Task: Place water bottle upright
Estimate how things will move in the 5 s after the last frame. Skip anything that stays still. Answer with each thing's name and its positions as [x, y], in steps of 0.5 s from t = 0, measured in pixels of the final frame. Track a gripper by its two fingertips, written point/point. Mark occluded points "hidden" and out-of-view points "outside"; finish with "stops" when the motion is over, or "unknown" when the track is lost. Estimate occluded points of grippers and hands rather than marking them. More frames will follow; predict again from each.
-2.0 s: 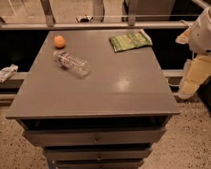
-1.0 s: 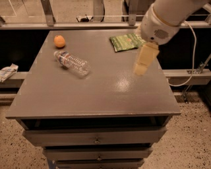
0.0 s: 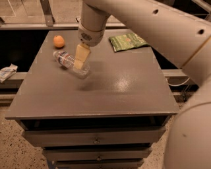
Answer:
clear plastic water bottle: [72, 63] [72, 63] [72, 63] [72, 63] [72, 63] [75, 58] [76, 54] [84, 45] [94, 39] [104, 34] [111, 34]
robot gripper with yellow fingers: [76, 70]/[95, 36] [64, 67]/[88, 38] [58, 66]/[83, 40] [56, 67]/[82, 43] [58, 68]/[81, 47] [64, 61]/[75, 51] [66, 56]/[76, 47] [72, 46]/[81, 38] [84, 39]/[92, 32] [95, 33]/[104, 26] [104, 33]/[112, 26]

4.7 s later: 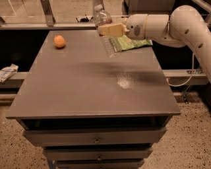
clear plastic water bottle: [107, 32] [113, 35] [119, 39] [124, 42] [127, 46] [129, 50] [131, 52] [133, 53] [134, 53] [135, 53] [128, 51]
robot gripper with yellow fingers: [99, 30]/[107, 24] [106, 34]/[114, 27] [112, 37]/[120, 30] [118, 40]/[126, 34] [122, 44]/[130, 37] [125, 48]/[133, 41] [127, 51]/[136, 44] [129, 52]/[138, 46] [130, 53]/[139, 47] [130, 53]/[139, 47] [132, 59]/[142, 44]

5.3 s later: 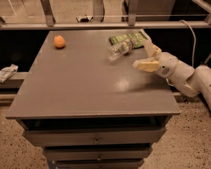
clear plastic water bottle: [122, 49] [125, 53] stops
robot gripper with yellow fingers: [134, 65]/[145, 42] [136, 63]/[147, 41] [141, 60]/[152, 40] [143, 51]/[157, 34] [143, 30]/[163, 17] [143, 27]/[163, 14] [134, 23]/[152, 15] [123, 25]/[137, 19] [123, 25]/[138, 19] [124, 22]/[139, 16] [125, 24]/[136, 16]

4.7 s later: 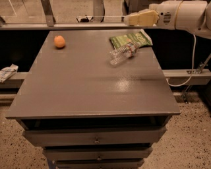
robot gripper with yellow fingers: [125, 20]/[140, 13] [126, 25]/[134, 18] [128, 34]/[132, 27] [136, 38]/[139, 30] [141, 41]/[136, 27] [145, 44]/[128, 21] [148, 47]/[120, 16] [151, 49]/[119, 26] [151, 51]/[116, 32] [147, 56]/[115, 36] [142, 56]/[114, 38]

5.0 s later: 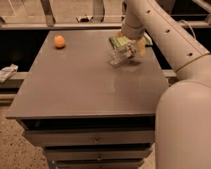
clear plastic water bottle: [125, 53] [124, 52] [125, 47] [127, 39] [130, 33] [136, 30] [137, 30] [136, 30] [134, 29] [132, 31] [130, 30]
robot gripper with yellow fingers: [142, 56]/[114, 38] [135, 55]/[119, 43] [134, 49]/[122, 40] [136, 41]/[124, 33] [137, 36]/[124, 26] [142, 30]/[129, 21] [142, 28]/[130, 22] [140, 28]/[129, 24] [138, 26]/[126, 24] [135, 25]/[124, 26] [133, 23]/[123, 27]

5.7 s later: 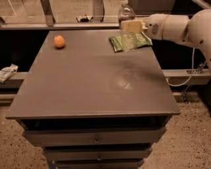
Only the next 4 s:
clear plastic water bottle: [127, 27] [126, 31] [127, 33] [129, 35] [131, 36] [131, 37] [132, 37] [132, 39] [133, 40]
robot gripper with yellow fingers: [131, 21]/[122, 25] [130, 25]/[122, 30] [131, 27]/[123, 33] [133, 28]/[126, 34] [136, 29]/[128, 35] [137, 30]/[129, 36] [137, 31]/[129, 36] [137, 32]/[130, 38] [138, 34]/[130, 40]

